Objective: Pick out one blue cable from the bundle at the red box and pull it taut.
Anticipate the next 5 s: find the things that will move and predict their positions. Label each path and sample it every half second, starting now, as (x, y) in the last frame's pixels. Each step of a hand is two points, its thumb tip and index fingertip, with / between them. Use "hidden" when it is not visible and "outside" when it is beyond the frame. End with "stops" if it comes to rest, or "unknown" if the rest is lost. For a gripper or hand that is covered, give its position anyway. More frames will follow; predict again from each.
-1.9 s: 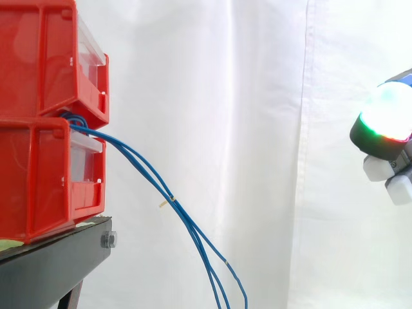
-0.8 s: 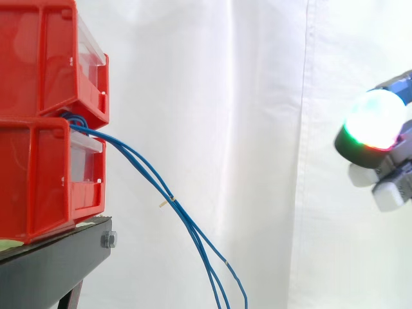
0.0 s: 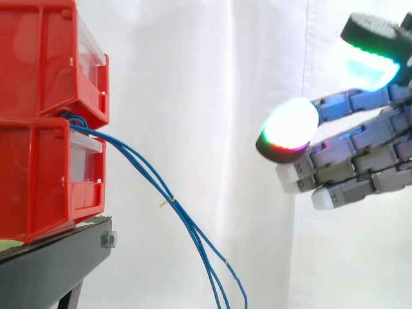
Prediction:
blue cable: (171, 201) (171, 201) (171, 201) (171, 201) (151, 203) (159, 203) (167, 203) stops
blue cable bundle with tape: (174, 201) (174, 201) (174, 201) (174, 201) (151, 205) (159, 204) (167, 204) (169, 203) stops
five-fingered robot hand: (341, 59)/(277, 132) (306, 121)/(243, 177) (293, 119)/(237, 167) (238, 175)/(180, 219) (167, 209)/(107, 257) (171, 199)/(98, 257) (174, 189)/(89, 256) (178, 164)/(95, 248) (189, 164)/(114, 241) (192, 158)/(123, 223) (189, 165)/(123, 225)

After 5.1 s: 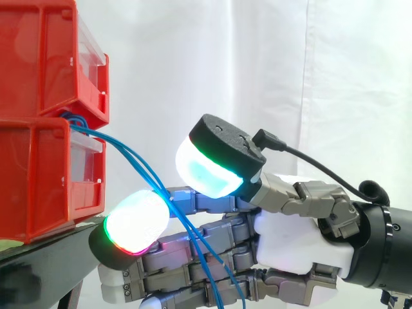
blue cable: (169, 201) (168, 201) (170, 201) (176, 200) (188, 194) (194, 188) (197, 187) (196, 188) (195, 190) (203, 177) (206, 175)
blue cable bundle with tape: (170, 202) (169, 202) (171, 201) (176, 200) (188, 194) (194, 189) (198, 188) (197, 190) (196, 191) (205, 179) (209, 177)
five-fingered robot hand: (189, 167)/(122, 227) (183, 171)/(116, 231) (186, 171)/(122, 229) (190, 170)/(135, 223) (191, 163)/(155, 214) (190, 150)/(167, 206) (186, 162)/(173, 203) (184, 153)/(168, 203) (182, 143)/(163, 203) (170, 136)/(158, 182) (165, 137)/(155, 178)

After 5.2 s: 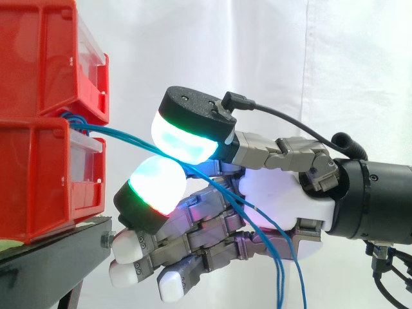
blue cable: (205, 177) (193, 188) (189, 194) (197, 191) (207, 182) (207, 180) (207, 181) (201, 180) (200, 179) (204, 180) (207, 180)
blue cable bundle with tape: (209, 180) (196, 191) (192, 196) (199, 192) (209, 185) (210, 183) (211, 184) (202, 192) (196, 195) (197, 195) (200, 193)
five-fingered robot hand: (165, 140)/(154, 180) (179, 177)/(150, 197) (184, 187)/(148, 204) (173, 156)/(150, 195) (180, 145)/(152, 185) (174, 143)/(156, 183) (175, 145)/(156, 182) (188, 167)/(161, 182) (196, 179)/(163, 181) (194, 172)/(163, 180) (186, 154)/(165, 181)

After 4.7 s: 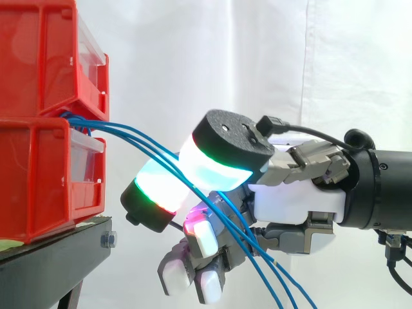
blue cable: (206, 180) (207, 180) (216, 169) (216, 171) (211, 163) (201, 170) (197, 175) (195, 176) (200, 176) (204, 177) (212, 181)
blue cable bundle with tape: (199, 194) (201, 192) (198, 198) (196, 199) (183, 202) (169, 207) (167, 207) (166, 208) (170, 206) (174, 205) (182, 204)
five-fingered robot hand: (191, 166)/(164, 180) (183, 147)/(165, 182) (197, 175)/(173, 164) (204, 180)/(176, 169) (201, 198)/(176, 165) (197, 202)/(165, 174) (187, 155)/(155, 175) (181, 130)/(152, 175) (176, 133)/(154, 174) (172, 135)/(157, 173) (184, 148)/(175, 185)

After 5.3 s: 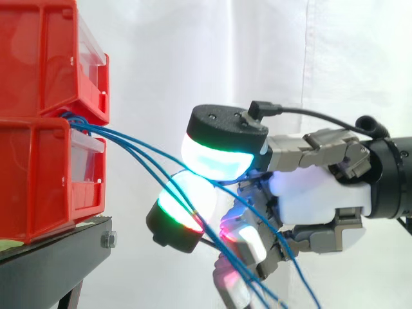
blue cable: (217, 184) (244, 180) (253, 164) (250, 140) (257, 111) (257, 115) (257, 119) (257, 123) stops
blue cable bundle with tape: (187, 203) (202, 203) (196, 198) (180, 191) (183, 189) (178, 193) stops
five-fingered robot hand: (194, 157)/(188, 195) (239, 161)/(238, 199) (291, 153)/(291, 190) (326, 131)/(325, 166) (308, 100)/(303, 135) (310, 100)/(307, 136) (311, 105)/(308, 140) (312, 110)/(309, 144) stops

